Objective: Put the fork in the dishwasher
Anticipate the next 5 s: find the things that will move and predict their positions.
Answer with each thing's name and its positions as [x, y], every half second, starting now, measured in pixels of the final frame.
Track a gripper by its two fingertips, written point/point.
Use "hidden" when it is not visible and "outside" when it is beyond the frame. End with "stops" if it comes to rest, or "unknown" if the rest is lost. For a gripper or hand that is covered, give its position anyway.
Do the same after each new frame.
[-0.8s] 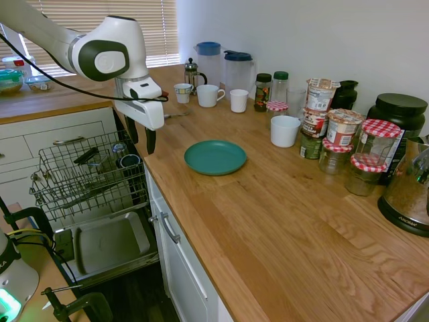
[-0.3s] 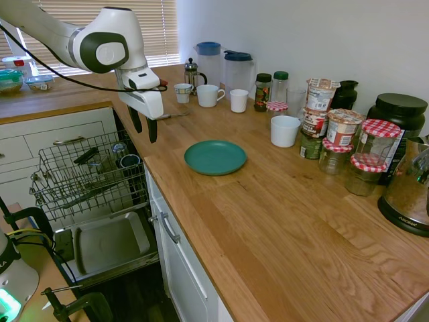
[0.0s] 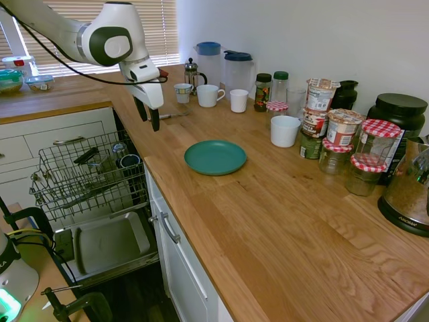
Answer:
metal fork with light handle: [168, 116] [168, 116] [168, 116] [168, 116] [168, 116] [168, 116] [169, 116] [165, 116] [145, 115] [126, 113] [104, 123]
white robot gripper with black fingers: [156, 131]/[145, 121] [170, 116]/[162, 107] [178, 114]/[172, 106] [176, 119]/[170, 110] [174, 120]/[169, 112] [174, 119]/[170, 114] [174, 118]/[171, 115] [170, 117]/[168, 115] [150, 116]/[149, 114] [131, 114]/[130, 112] [110, 124]/[109, 122]

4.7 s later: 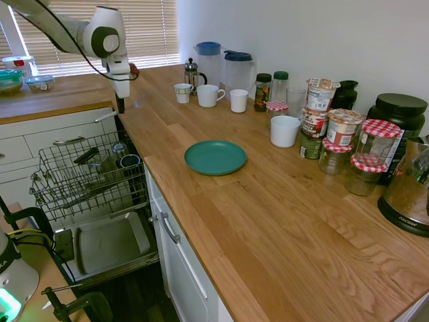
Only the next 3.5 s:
metal fork with light handle: [117, 113] [93, 132] [70, 151] [67, 174] [75, 186] [79, 191] [81, 193] [83, 195]
white robot gripper with black fingers: [122, 113]/[121, 111] [99, 133]/[98, 130] [76, 152]/[75, 149] [73, 174]/[72, 171] [80, 187]/[80, 183] [81, 186]/[80, 181] [76, 179]/[75, 172] [73, 174]/[72, 166]

